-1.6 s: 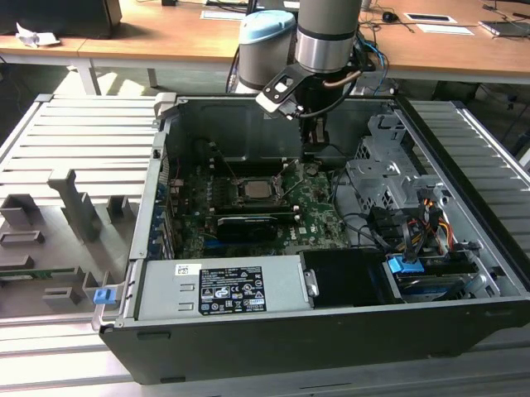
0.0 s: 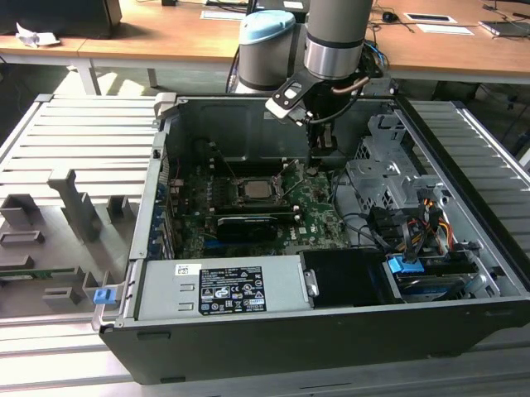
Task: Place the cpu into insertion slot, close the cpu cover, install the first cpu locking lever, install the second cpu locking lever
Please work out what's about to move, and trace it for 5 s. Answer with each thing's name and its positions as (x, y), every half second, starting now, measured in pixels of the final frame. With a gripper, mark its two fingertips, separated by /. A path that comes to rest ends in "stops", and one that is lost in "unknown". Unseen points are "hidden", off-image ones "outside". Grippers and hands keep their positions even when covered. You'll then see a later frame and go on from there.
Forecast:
metal CPU socket cover: (290, 178) (290, 178) (290, 178) (290, 178) (288, 177) (286, 176) (284, 175) (280, 174) (278, 173) (276, 173) (264, 183)
gripper: (313, 168)/(313, 168) (313, 172)/(313, 171) (313, 173)/(313, 173) (311, 174)/(311, 173) (307, 174)/(307, 174) (302, 174)/(302, 174) (298, 174)/(298, 174) (292, 175)/(292, 174) (290, 175)/(289, 175) (287, 175)/(287, 175) (283, 176)/(283, 175)

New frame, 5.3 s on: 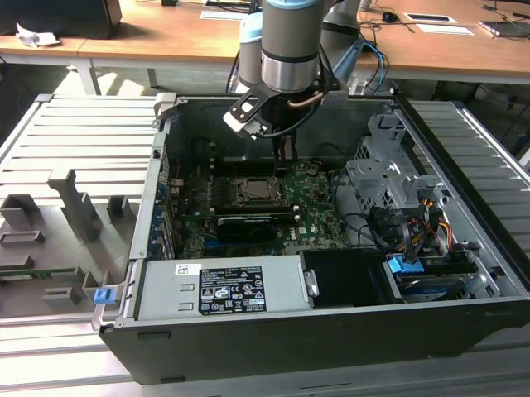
gripper: (282, 177)/(282, 177) (268, 181)/(268, 181) (260, 181)/(260, 181) (259, 181)/(259, 181) (260, 178)/(260, 178) (261, 167)/(260, 167) stops

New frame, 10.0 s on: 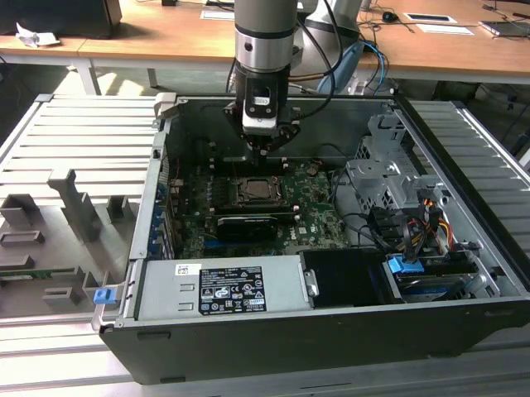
gripper: (258, 166)/(258, 166) (258, 166)/(258, 166) (258, 166)/(258, 166) (258, 166)/(257, 166) (257, 165)/(257, 165) (257, 165)/(257, 165) (257, 165)/(256, 165) (256, 165)/(256, 165) (255, 165)/(255, 165) (247, 165)/(247, 165) (238, 166)/(238, 166)

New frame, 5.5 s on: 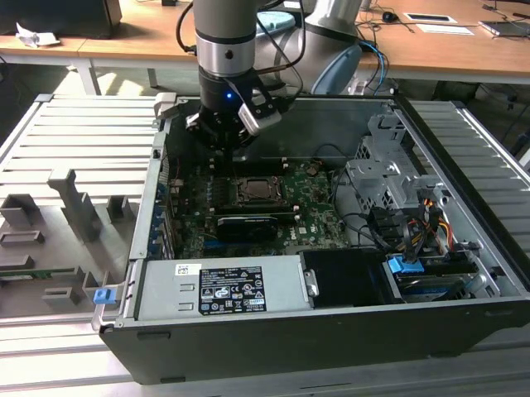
metal CPU locking lever: (234, 166) (234, 166) (234, 166) (234, 166) (234, 166) (235, 166) (235, 165) (241, 167) (247, 168) (253, 169) (254, 170)
gripper: (227, 168)/(227, 168) (225, 168)/(225, 168) (223, 168)/(223, 168) (221, 166)/(221, 166) (221, 163)/(221, 163) (222, 161)/(221, 161) (224, 160)/(224, 160) (228, 160)/(228, 160) (235, 160)/(235, 160) (242, 161)/(242, 161) (243, 162)/(243, 162)

